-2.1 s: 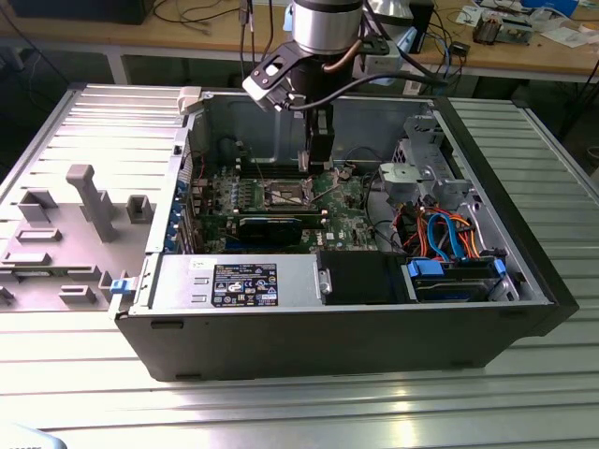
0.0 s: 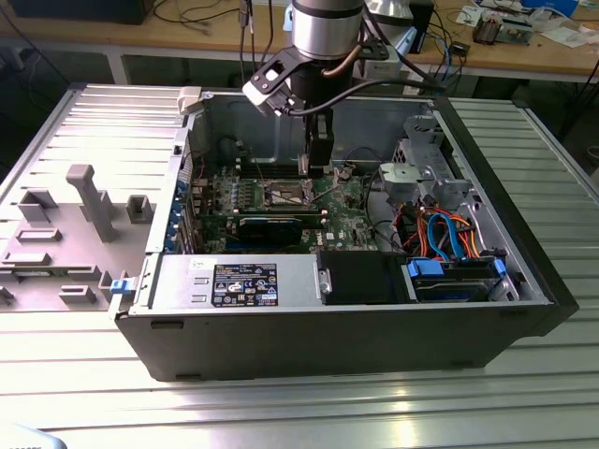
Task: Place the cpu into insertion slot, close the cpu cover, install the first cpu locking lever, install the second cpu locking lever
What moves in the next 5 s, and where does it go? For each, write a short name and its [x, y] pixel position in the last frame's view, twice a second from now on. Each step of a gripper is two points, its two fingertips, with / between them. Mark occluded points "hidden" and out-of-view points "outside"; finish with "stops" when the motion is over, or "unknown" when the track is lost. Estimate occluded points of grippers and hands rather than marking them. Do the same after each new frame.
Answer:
square silver CPU: [314, 166] [314, 166] [313, 167] [311, 168] [309, 169] [308, 169] [307, 170] [307, 171] [307, 171] [303, 173] [302, 174]
gripper: [315, 177]/[313, 158] [315, 178]/[312, 159] [315, 178]/[312, 159] [312, 179]/[310, 160] [310, 180]/[307, 160] [309, 181]/[306, 162] [309, 182]/[306, 163] [309, 182]/[306, 163] [309, 183]/[306, 164] [305, 185]/[303, 166] [303, 185]/[301, 166]

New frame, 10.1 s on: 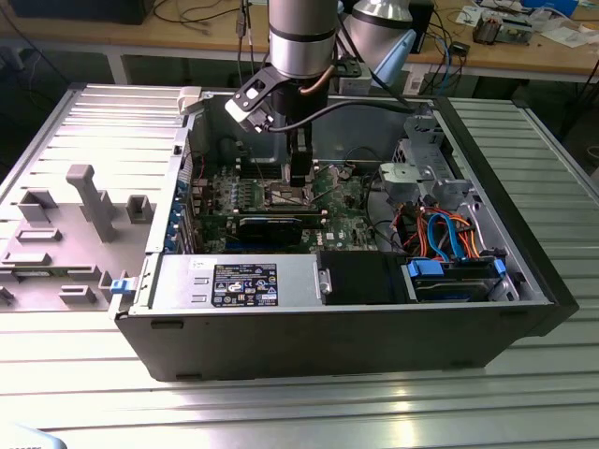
square silver CPU: [297, 174] [296, 174] [295, 174] [295, 173] [294, 174] [292, 175] [291, 176] [290, 179] [289, 181] [288, 184] [287, 186]
gripper: [297, 185]/[295, 167] [297, 185]/[295, 167] [296, 185]/[294, 167] [295, 184]/[293, 166] [294, 185]/[292, 167] [293, 186]/[291, 168] [291, 187]/[289, 169] [290, 189]/[288, 171] [289, 191]/[287, 174] [287, 195]/[286, 177] [286, 198]/[285, 180]

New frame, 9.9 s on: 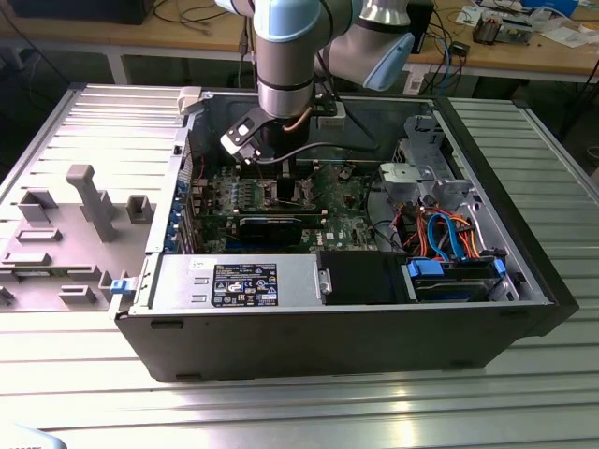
gripper: [285, 205]/[284, 184] [285, 198]/[284, 178] [286, 193]/[285, 173] [288, 187]/[288, 180] [289, 178]/[289, 178] [290, 169]/[290, 169] [290, 163]/[290, 163] [291, 156]/[291, 156] [291, 156]/[291, 155] [291, 156]/[291, 155] [296, 156]/[296, 155]

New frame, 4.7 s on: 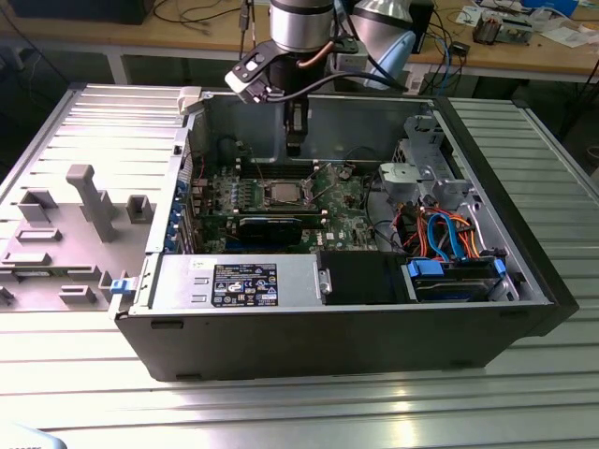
metal CPU cover frame: [322, 182] [322, 182] [322, 182] [322, 182] [322, 182] [322, 182] [321, 182] [318, 181] [315, 181] [312, 180] [309, 179]
gripper: [293, 156]/[293, 155] [298, 156]/[298, 156] [308, 156]/[308, 156] [322, 156]/[322, 156] [335, 159]/[335, 159] [345, 163]/[345, 163] [346, 169]/[346, 169] [345, 174]/[345, 174] [339, 174]/[339, 174] [330, 174]/[330, 174] [322, 174]/[322, 174]

